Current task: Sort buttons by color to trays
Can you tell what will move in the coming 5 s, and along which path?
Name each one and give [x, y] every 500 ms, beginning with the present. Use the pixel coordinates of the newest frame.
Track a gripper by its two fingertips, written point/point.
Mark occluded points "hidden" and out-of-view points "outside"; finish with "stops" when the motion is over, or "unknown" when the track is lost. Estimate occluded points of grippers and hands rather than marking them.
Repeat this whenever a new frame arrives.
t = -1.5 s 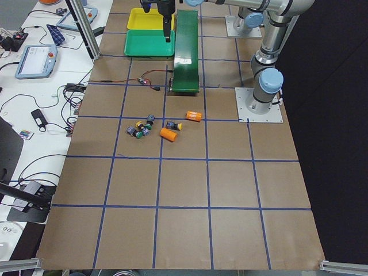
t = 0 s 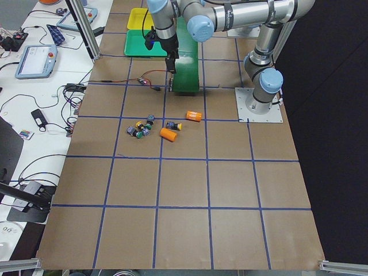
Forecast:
orange cylinder with white print: [194, 116] [194, 116] [194, 116] [194, 116] [194, 116] [192, 111] [189, 101] [187, 93] [188, 85] [189, 77] [186, 76]
robot's left gripper: [174, 74]/[177, 61] [180, 101]/[184, 87] [187, 112]/[191, 100] [190, 118]/[195, 105] [193, 119]/[196, 107] [194, 119]/[197, 111] [189, 113]/[192, 107] [185, 91]/[189, 85] [184, 81]/[190, 77] [186, 79]/[193, 75] [179, 84]/[190, 77]

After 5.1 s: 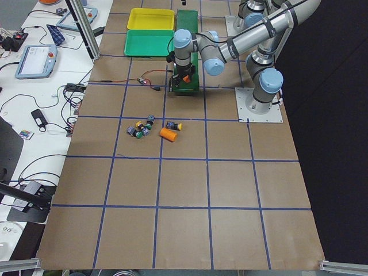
orange cylinder with white print: [186, 76] [186, 73] [187, 69] [190, 67] [188, 66] [185, 64] [186, 63] [187, 61] [187, 59] [186, 57] [186, 55]
yellow push button: [174, 125] [174, 125] [174, 125] [174, 125] [174, 123] [174, 121] [179, 102] [184, 82] [187, 74] stops
robot's left gripper: [179, 89]/[190, 81] [184, 117]/[191, 104] [179, 129]/[184, 116] [176, 132]/[179, 118] [175, 129]/[177, 119] [174, 122]/[175, 117] [179, 97]/[180, 93] [186, 78]/[186, 74] [187, 78]/[187, 73] [178, 84]/[177, 72] [166, 114]/[169, 101]

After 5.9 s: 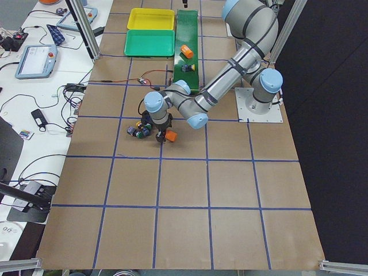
orange cylinder with white print: [187, 52] [187, 50] hidden hidden hidden hidden [187, 42] [187, 39] [187, 37] [187, 36] [187, 34]
yellow push button: [188, 68] [188, 66] hidden hidden hidden hidden [188, 56] [188, 54] [188, 52] [188, 50] [188, 49]
plain orange cylinder: [168, 135] [169, 131] [173, 105] [177, 82] [181, 78] [185, 74] [187, 71] [187, 69] [187, 67] [187, 65] [187, 63]
robot's left gripper: [165, 140]/[170, 127] [169, 135]/[172, 128] [170, 110]/[175, 104] [176, 79]/[183, 75] [181, 78]/[188, 75] [176, 77]/[189, 71] [172, 85]/[182, 74] [163, 110]/[168, 96] [155, 126]/[160, 113] [153, 130]/[158, 116] [153, 129]/[158, 116]

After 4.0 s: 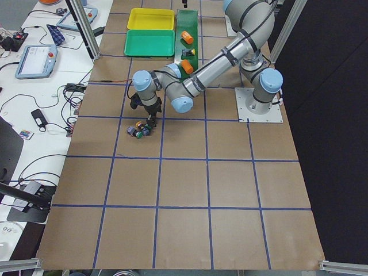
orange cylinder with white print: [187, 37] [187, 36] [187, 34] [187, 33] [187, 31] [187, 30] [187, 28] [187, 27] [187, 25] stops
yellow push button: [188, 52] [188, 50] [188, 49] [188, 47] [188, 45] [188, 44] [188, 43] hidden hidden hidden hidden
plain orange cylinder: [187, 67] [187, 65] [187, 63] [187, 61] [187, 59] [187, 57] [187, 56] hidden [187, 53] [187, 51] [187, 49]
green push button: [149, 121] [149, 121] [149, 121] [149, 121] [149, 121] [149, 121] [154, 112] [167, 94] [181, 81] [184, 77] [187, 73]
robot's left gripper: [155, 126]/[160, 113] [153, 130]/[158, 116] [153, 129]/[158, 116] [153, 129]/[158, 116] [152, 128]/[157, 115] [151, 128]/[156, 115] [151, 123]/[155, 112] [166, 101]/[168, 90] [184, 86]/[184, 75] [190, 80]/[190, 70] [181, 80]/[180, 68]
robot's right gripper: [186, 9]/[187, 0] [186, 9]/[187, 0] [186, 9]/[187, 0] [186, 9]/[187, 0] [185, 9]/[186, 0] [184, 11]/[185, 3] [181, 21]/[181, 14] [180, 27]/[180, 19] [179, 35]/[179, 27] [183, 39]/[182, 31] [187, 40]/[187, 33]

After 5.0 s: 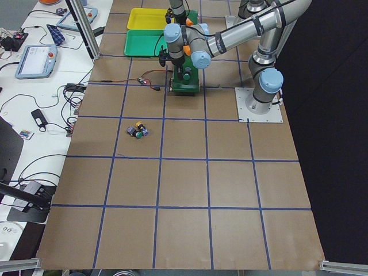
orange cylinder with white print: [187, 22] [187, 21] [187, 20] [187, 18] [187, 17] [187, 15] [187, 14] [187, 12] [187, 11] [187, 9] [187, 7]
yellow push button: hidden hidden [160, 24] [154, 19] [145, 17] [143, 22] stops
plain orange cylinder: [187, 49] [187, 48] [187, 46] [187, 44] [187, 42] [187, 40] [187, 38] [187, 37] [187, 35] [187, 33] [187, 32]
green push button: [187, 73] [187, 71] [187, 69] [187, 68] [187, 66] [187, 64] [187, 62] [187, 60] [187, 58] [187, 56] [187, 54]
robot's left gripper: [182, 80]/[181, 67] [161, 98]/[159, 85] [144, 123]/[141, 110] [143, 130]/[140, 117] [146, 132]/[141, 119] [145, 132]/[141, 119] [142, 131]/[138, 119] [145, 132]/[140, 120] stops
robot's right gripper: [187, 40]/[187, 32] [186, 37]/[186, 34] [171, 30]/[172, 27] [149, 20]/[150, 17] [144, 15]/[144, 12] [145, 8]/outside [150, 6]/outside [157, 9]/outside [160, 11]/[159, 1] [164, 15]/[163, 7] [166, 18]/[166, 10]

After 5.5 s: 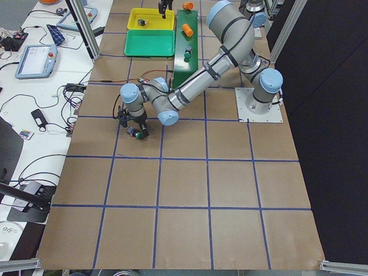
orange cylinder with white print: [187, 6] [182, 5] hidden hidden hidden hidden [177, 6] stops
plain orange cylinder: [187, 30] [187, 28] hidden hidden hidden hidden hidden hidden hidden hidden [187, 15]
green push button: [187, 52] [187, 50] hidden hidden hidden hidden hidden hidden [183, 39] [170, 37] [158, 36]
yellow push button: [143, 129] [143, 126] [153, 110] [169, 87] [184, 67] [186, 68] [187, 69] [187, 66] [188, 64] [188, 63] [188, 61]
robot's left gripper: [147, 135]/[143, 122] [146, 133]/[143, 123] [154, 108]/[152, 97] [175, 77]/[176, 68] [185, 74]/[187, 65] [183, 73]/[184, 62] [168, 84]/[166, 72] [149, 110]/[149, 96] [129, 132]/[132, 117] [132, 140]/[136, 125] [136, 137]/[139, 125]
robot's right gripper: [165, 20]/[171, 12] [167, 26]/[177, 20] [166, 28]/[178, 23] [172, 32]/[184, 28] [178, 33]/[190, 29] [183, 38]/[195, 34] [183, 40]/[194, 37] [183, 43]/[193, 39] [184, 43]/[189, 41] [173, 37]/[179, 36] [155, 40]/[161, 38]

